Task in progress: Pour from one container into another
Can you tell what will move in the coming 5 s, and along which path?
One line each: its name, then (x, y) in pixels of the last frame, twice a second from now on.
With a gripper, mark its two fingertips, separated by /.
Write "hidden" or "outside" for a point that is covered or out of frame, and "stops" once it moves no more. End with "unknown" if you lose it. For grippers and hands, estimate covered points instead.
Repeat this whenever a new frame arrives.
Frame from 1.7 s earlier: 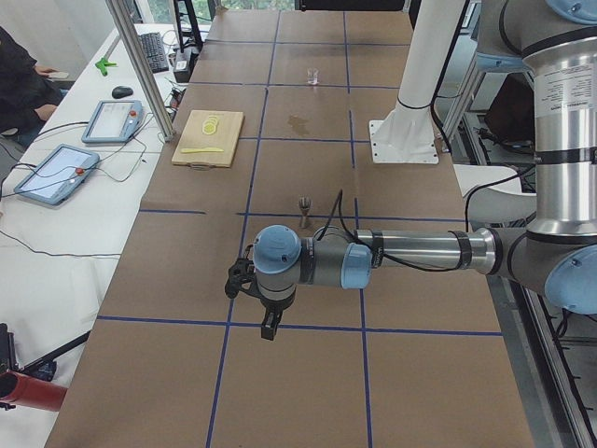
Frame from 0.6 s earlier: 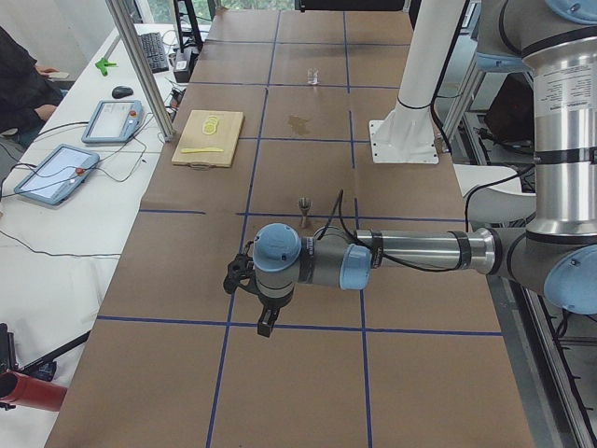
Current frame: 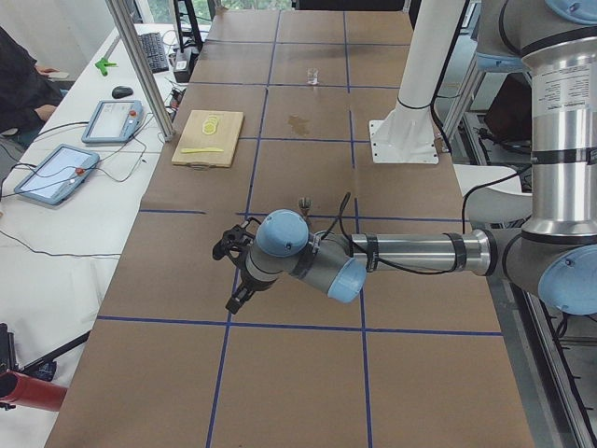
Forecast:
robot's left gripper: (237, 307)/(259, 281) (217, 274)/(245, 253) (216, 237)/(243, 218) (235, 200)/(255, 179) (258, 186)/(271, 163) (277, 193)/(284, 171) (283, 207)/(287, 186) (290, 209)/(295, 189) (296, 214)/(300, 194) (300, 217)/(305, 198) (301, 219)/(306, 200)

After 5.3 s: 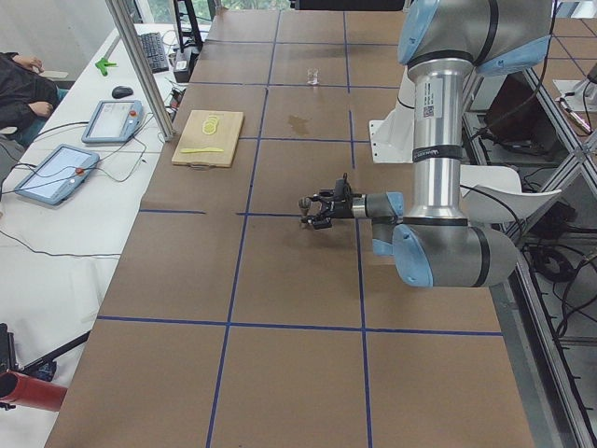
metal jigger: (304, 212) (304, 212) (304, 212) (304, 212) (304, 212) (304, 211) (304, 207) (303, 203) (301, 185) (297, 163) (295, 141)
robot's left gripper: (301, 220)/(306, 201) (301, 221)/(306, 204) (301, 222)/(305, 206) (300, 219)/(303, 208) (300, 220)/(303, 207) (298, 220)/(301, 208) (298, 216)/(299, 211) (297, 209)/(299, 205) (299, 194)/(301, 190) (297, 175)/(300, 172) (287, 142)/(292, 141)

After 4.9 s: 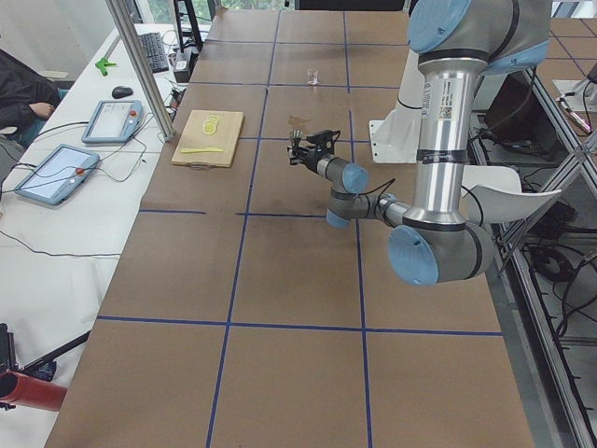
metal jigger: (295, 147) (294, 123) (293, 101) stops
robot's left gripper: (289, 151)/(293, 149) (285, 114)/(290, 114) (290, 102)/(296, 101) (290, 94)/(295, 94) stops
robot's right gripper: (286, 8)/(284, 2) (285, 11)/(283, 5) (283, 15)/(282, 9) (292, 21)/(292, 15) (308, 36)/(309, 29) (309, 44)/(310, 37) (306, 55)/(307, 47) (305, 61)/(305, 54) (306, 66)/(305, 56) (307, 69)/(306, 58) (306, 78)/(305, 66)

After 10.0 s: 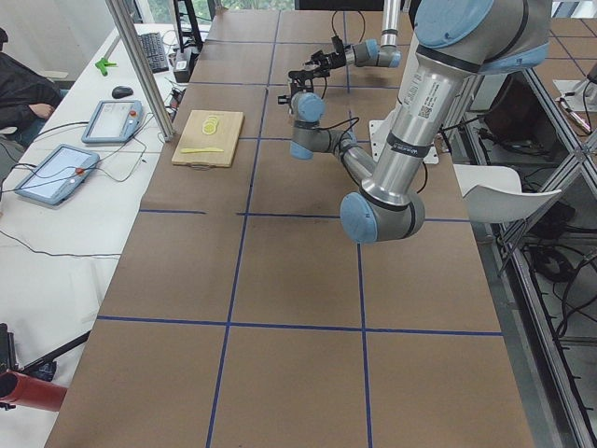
small clear glass cup: (308, 68) (296, 67) (284, 66) (285, 65) (288, 64) (292, 63) (295, 66) (293, 65) stops
robot's right gripper: (303, 74)/(301, 66) (292, 69)/(289, 61) (278, 71)/(275, 63) (274, 63)/(271, 55) (278, 61)/(275, 52) (288, 68)/(285, 59) (289, 70)/(286, 60) (288, 69)/(285, 59) (286, 70)/(284, 59) stops

